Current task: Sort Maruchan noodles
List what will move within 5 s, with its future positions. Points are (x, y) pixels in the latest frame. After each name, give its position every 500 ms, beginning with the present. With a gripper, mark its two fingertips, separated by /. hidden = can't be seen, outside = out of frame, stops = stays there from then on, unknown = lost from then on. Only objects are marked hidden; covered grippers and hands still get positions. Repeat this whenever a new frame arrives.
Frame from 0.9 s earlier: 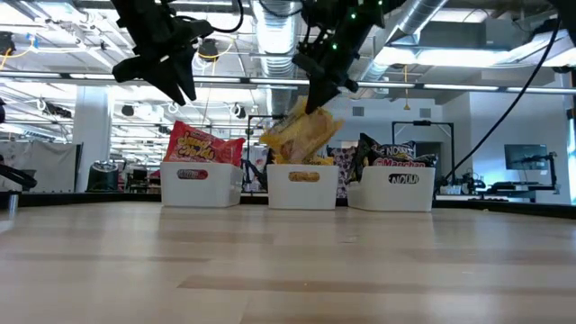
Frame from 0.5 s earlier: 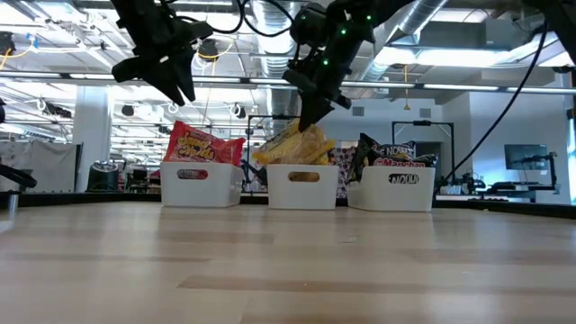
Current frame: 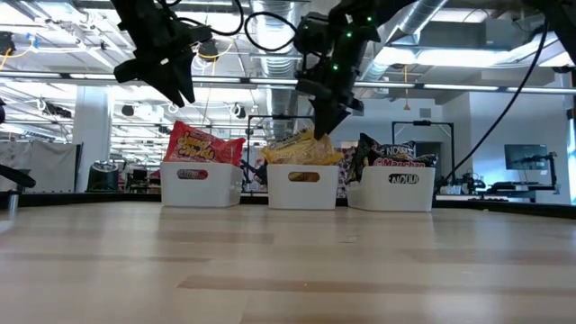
yellow Maruchan noodle packet: (301, 152) (303, 150) (300, 159) (301, 162) (301, 161) (304, 163) stops
robot's left gripper: (185, 104)/(193, 101) (186, 104)/(194, 101) (186, 104)/(194, 101) (186, 104)/(194, 101) (187, 104)/(195, 100) (187, 104)/(195, 100) (187, 99)/(194, 95) (172, 53)/(176, 45) (162, 28)/(160, 17) (144, 42)/(140, 31) (148, 86)/(142, 77)
robot's right gripper: (315, 138)/(319, 139) (321, 121)/(326, 125) (309, 156)/(314, 158) (314, 156)/(320, 159) (297, 128)/(303, 131) (306, 150)/(312, 152) (307, 149)/(313, 151) (288, 108)/(294, 111) (264, 63)/(271, 69) (249, 8)/(255, 18) outside

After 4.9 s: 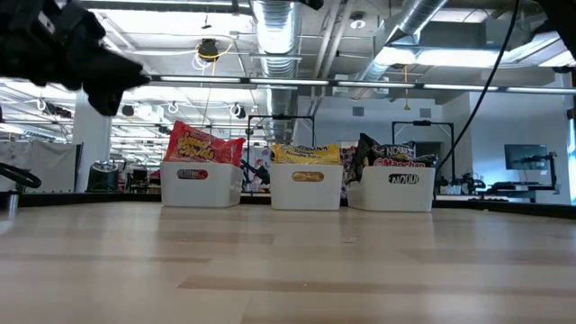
robot's left gripper: (147, 73)/(141, 63) (149, 97)/(143, 87) (150, 103)/(145, 94) stops
robot's right gripper: outside outside outside outside/(440, 1) (455, 27)/(450, 39) (472, 33)/(464, 46) (469, 95)/(463, 103) stops

